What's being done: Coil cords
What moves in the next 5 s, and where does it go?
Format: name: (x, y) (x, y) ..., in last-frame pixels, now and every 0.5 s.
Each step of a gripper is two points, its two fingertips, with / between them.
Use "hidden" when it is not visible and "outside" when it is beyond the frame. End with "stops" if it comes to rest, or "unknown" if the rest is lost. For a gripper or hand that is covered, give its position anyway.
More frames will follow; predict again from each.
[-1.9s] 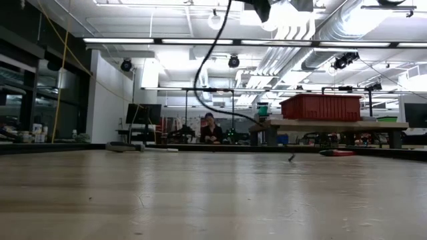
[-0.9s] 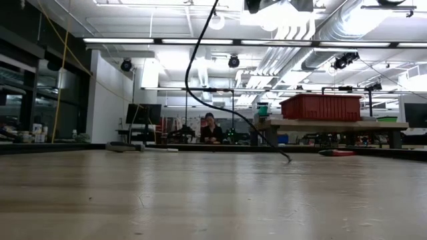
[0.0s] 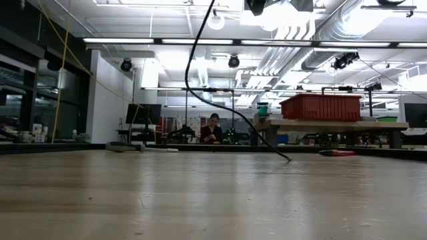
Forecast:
black cord: (201, 93) (215, 89) (267, 83) (167, 129) (169, 126) (180, 120) (187, 115) (194, 109) (200, 101) (205, 96) (209, 92)
robot's right gripper: outside outside outside outside outside (248, 18)/(252, 30) (255, 30)/(260, 41) (202, 24)/(208, 37) (195, 24)/(202, 37) (193, 25)/(199, 38) (195, 24)/(198, 30)

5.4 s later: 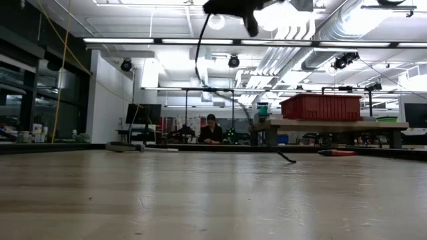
black cord: (212, 88) (221, 67) (231, 59) (238, 65) (221, 59) (205, 52) (219, 49) (220, 47) (214, 45) (195, 39) (190, 41)
robot's right gripper: (206, 9)/(206, 9) outside outside outside outside outside outside outside outside outside outside

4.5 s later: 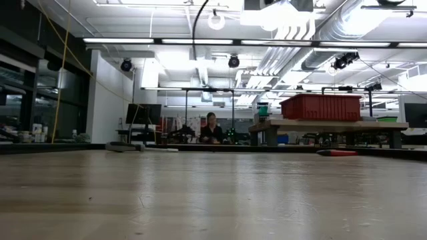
black cord: (195, 39) (190, 41) (194, 40) (213, 38) (231, 36) (250, 35) (243, 29) (237, 22) (185, 36) (171, 41) (180, 39)
robot's right gripper: outside outside outside outside outside outside outside outside outside outside outside/(197, 5)

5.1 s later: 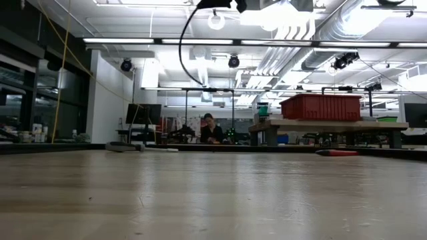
black cord: (181, 39) (174, 36) (180, 35) (200, 37) (210, 41) (220, 45) (214, 48) (189, 49) (186, 42) (182, 36) (176, 34)
robot's right gripper: outside/(197, 6) (195, 1)/(195, 1) outside outside outside outside outside outside outside outside outside

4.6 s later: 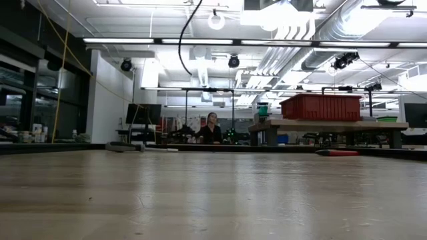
black cord: (181, 35) (174, 33) (167, 32) (158, 35) (177, 36) (195, 41) (206, 44) (213, 46) (220, 48) (234, 49) (240, 43)
robot's right gripper: outside outside outside outside/(268, 3) (231, 32)/(240, 37) (211, 1)/(216, 12) (210, 6)/(216, 13) (213, 12)/(213, 12) (216, 16)/(216, 16) (223, 22)/(223, 22) (223, 7)/(223, 7)

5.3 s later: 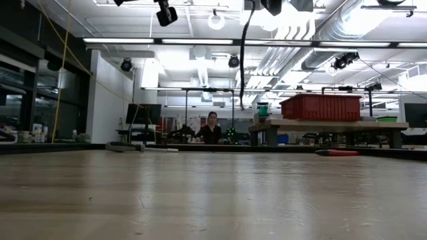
black cord: (243, 40) (240, 29) (287, 26) (334, 33) (230, 1) (195, 93) (189, 86) (184, 81) (184, 77) (180, 77) (181, 76)
robot's right gripper: outside outside outside (278, 3)/(278, 3) (328, 5)/(327, 5) outside/(293, 16) outside/(229, 0) (204, 5)/(213, 14) (199, 6)/(207, 16) (202, 8)/(205, 11) outside

